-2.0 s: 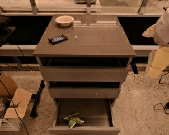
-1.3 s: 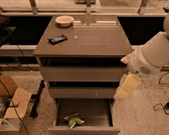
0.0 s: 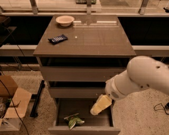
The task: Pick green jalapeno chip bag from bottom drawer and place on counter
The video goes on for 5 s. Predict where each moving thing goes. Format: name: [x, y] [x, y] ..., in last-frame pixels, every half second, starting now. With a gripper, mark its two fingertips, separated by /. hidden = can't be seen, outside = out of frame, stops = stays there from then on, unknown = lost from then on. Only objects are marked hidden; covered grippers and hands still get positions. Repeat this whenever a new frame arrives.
robot gripper with yellow fingers: [105, 82]/[92, 113] [99, 90]/[87, 115] [94, 96]/[83, 116] [91, 102]/[80, 120] [88, 104]/[75, 121] [85, 110]/[73, 123] [82, 115]/[72, 125] [79, 115]/[71, 125] [77, 115]/[69, 124] [75, 117]/[71, 123] [75, 118]/[73, 121]

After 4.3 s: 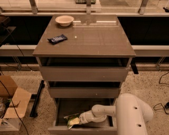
green jalapeno chip bag: [72, 121] [73, 120] [74, 115] [75, 108] [76, 102] [80, 86] [86, 62] [91, 42] [94, 34] [95, 32] [95, 30]
robot gripper with yellow fingers: [76, 117]/[70, 123] [75, 118]/[72, 121] [77, 113]/[75, 116] [80, 105]/[78, 110] [83, 98]/[81, 103] [90, 82]/[87, 88] [97, 58]/[94, 65] [103, 37]/[100, 44] [104, 28]/[101, 35] [104, 26]/[100, 31] [102, 24]/[99, 29]

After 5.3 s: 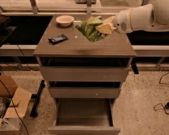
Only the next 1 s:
green jalapeno chip bag: [92, 29] [90, 31] [91, 37]
robot gripper with yellow fingers: [99, 23]/[96, 28] [96, 26]/[93, 30] [96, 31]/[93, 35]

